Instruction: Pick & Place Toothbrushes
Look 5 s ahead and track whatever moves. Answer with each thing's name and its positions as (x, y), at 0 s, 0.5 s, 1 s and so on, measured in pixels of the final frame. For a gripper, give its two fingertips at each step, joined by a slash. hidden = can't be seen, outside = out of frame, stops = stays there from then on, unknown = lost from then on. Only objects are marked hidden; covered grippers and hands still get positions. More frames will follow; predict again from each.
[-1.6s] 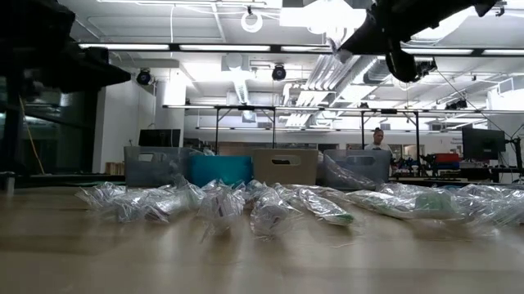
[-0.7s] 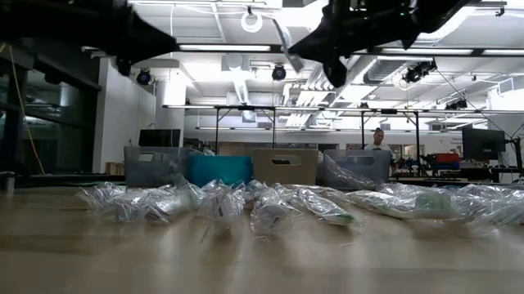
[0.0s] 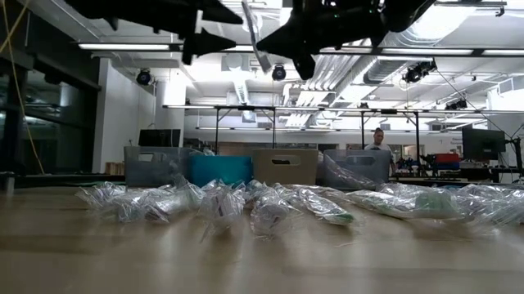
plastic-wrapped toothbrush: (255, 37) (253, 42) (250, 48) (241, 78) (197, 110) (175, 137) (171, 147) (169, 149) (170, 167) stops
robot's left gripper: (237, 44)/(243, 22) (253, 40)/(258, 18) (254, 30)/(255, 27) (244, 51)/(245, 50) (204, 95)/(205, 94) (182, 122)/(183, 121) (176, 137)/(185, 131) (171, 140)/(186, 131) (160, 146)/(176, 139) (179, 121)/(189, 114) (184, 89)/(190, 85)
robot's right gripper: (257, 45)/(257, 45) (251, 54)/(251, 54) (253, 56)/(253, 56) (281, 49)/(282, 55) (323, 38)/(329, 52) (329, 48)/(337, 59) (334, 56)/(343, 66) (336, 60)/(346, 70) (337, 61)/(347, 71) (347, 72)/(359, 82) (413, 100)/(435, 106)

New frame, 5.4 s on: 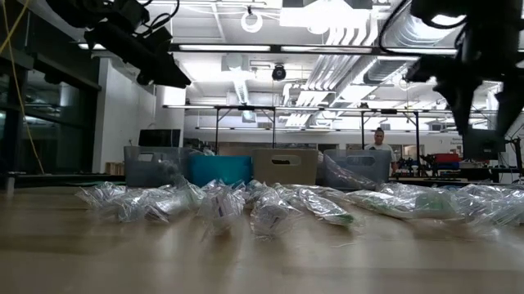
plastic-wrapped blue toothbrush: (501, 194) (501, 194) (503, 194) (505, 194) (498, 179) (445, 120) (362, 87) (343, 65) (322, 56) (315, 60) (301, 70)
robot's left gripper: (186, 87)/(190, 83) (186, 86)/(190, 84) (186, 87)/(190, 85) (185, 89)/(189, 86) (188, 86)/(190, 82) (198, 85)/(198, 76) (239, 70)/(239, 53) (272, 55)/(272, 35) (303, 44)/(304, 24) (306, 45)/(308, 28) (304, 45)/(304, 43)
robot's right gripper: (466, 135)/(502, 138) (495, 172)/outside (518, 207)/outside outside outside (420, 121)/(420, 121) (352, 80)/(352, 80) (336, 61)/(336, 61) (320, 44)/(320, 44) (307, 51)/(307, 51) (310, 48)/(310, 48)

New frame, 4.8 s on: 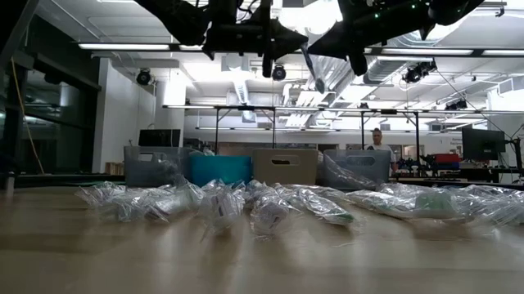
plastic-wrapped blue toothbrush: (313, 65) (282, 79) (252, 94) (220, 117) (207, 132) (190, 130) (168, 138) (162, 157) (158, 166) stops
robot's left gripper: (306, 42)/(307, 40) (291, 50)/(292, 48) (256, 72)/(256, 71) (224, 94)/(225, 93) (205, 110)/(206, 109) (185, 103)/(186, 102) (167, 118)/(168, 117) (162, 136)/(174, 128) (166, 134)/(179, 125) (179, 97)/(186, 91) (183, 92)/(188, 87)
robot's right gripper: (307, 51)/(307, 51) (330, 42)/(331, 46) (366, 42)/(375, 55) (368, 48)/(378, 60) (368, 49)/(377, 62) (368, 50)/(378, 62) (367, 52)/(377, 64) (362, 60)/(372, 71) (362, 59)/(372, 72) (407, 97)/(426, 108) (431, 116)/(459, 122)

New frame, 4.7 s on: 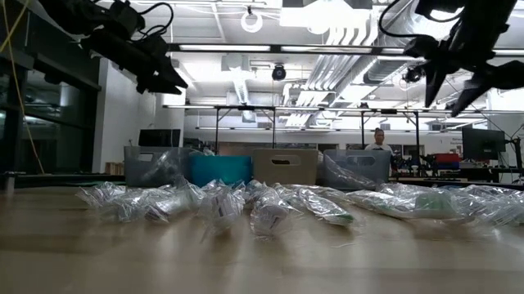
plastic-wrapped white and red toothbrush: (488, 195) (488, 195) (488, 195) (489, 195) (493, 195) (478, 164) (421, 110) (367, 108) (349, 137) (348, 161) (349, 171)
robot's right gripper: (428, 107)/(453, 115) (440, 130)/(472, 133) (455, 163)/(492, 162) (463, 196)/(503, 195) (483, 205)/(494, 205) (464, 167)/(465, 167) (386, 100)/(386, 100) (337, 86)/(338, 86) (324, 127)/(324, 127) (333, 144)/(336, 145) (340, 139)/(352, 143)

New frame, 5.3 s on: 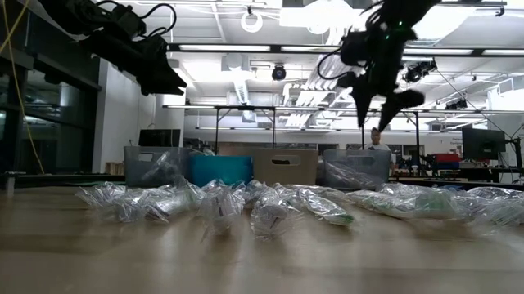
plastic-wrapped toothbrush: (494, 199) (494, 199) (494, 199) (494, 199) (494, 199) (496, 200) (500, 200) (464, 181) (400, 149) (337, 117) (302, 119)
robot's left gripper: (184, 93)/(186, 86) (184, 92)/(185, 85) (179, 99)/(178, 93) (179, 99)/(177, 93) (179, 99)/(177, 93) (179, 99)/(177, 93) (178, 100)/(177, 94) (179, 99)/(177, 93) (180, 98)/(179, 91) stops
robot's right gripper: (362, 127)/(380, 132) (397, 123)/(418, 124) (445, 122)/(479, 123) (478, 168)/outside (468, 177)/(511, 182) (482, 215)/outside (514, 216)/(522, 217) (460, 163)/(461, 164) (364, 113)/(364, 113) (317, 91)/(318, 91) (280, 98)/(280, 98)

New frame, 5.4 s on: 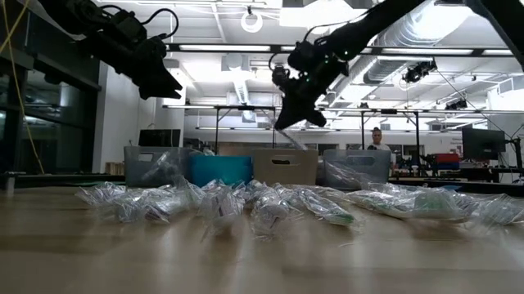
plastic-wrapped toothbrush: (449, 197) (449, 197) (449, 197) (449, 197) (449, 197) (449, 197) (449, 197) (449, 197) (444, 181) (437, 155) (430, 129)
robot's left gripper: (181, 97)/(182, 89) (181, 97)/(182, 89) (181, 97)/(182, 89) (182, 96)/(182, 88) (194, 85)/(187, 77) (175, 66)/(170, 57) (168, 54)/(161, 44) (166, 56)/(159, 47) (164, 61)/(155, 52) (164, 60)/(155, 53) (179, 73)/(173, 65)
robot's right gripper: (277, 128)/(277, 128) (276, 134)/(281, 137) (286, 133)/(294, 139) (298, 115)/(307, 121) (318, 115)/(328, 119) (363, 119)/(377, 125) (412, 150)/(431, 154) (425, 159)/(446, 164) (447, 206)/(476, 210) (473, 213)/(479, 213) (452, 148)/(454, 148)

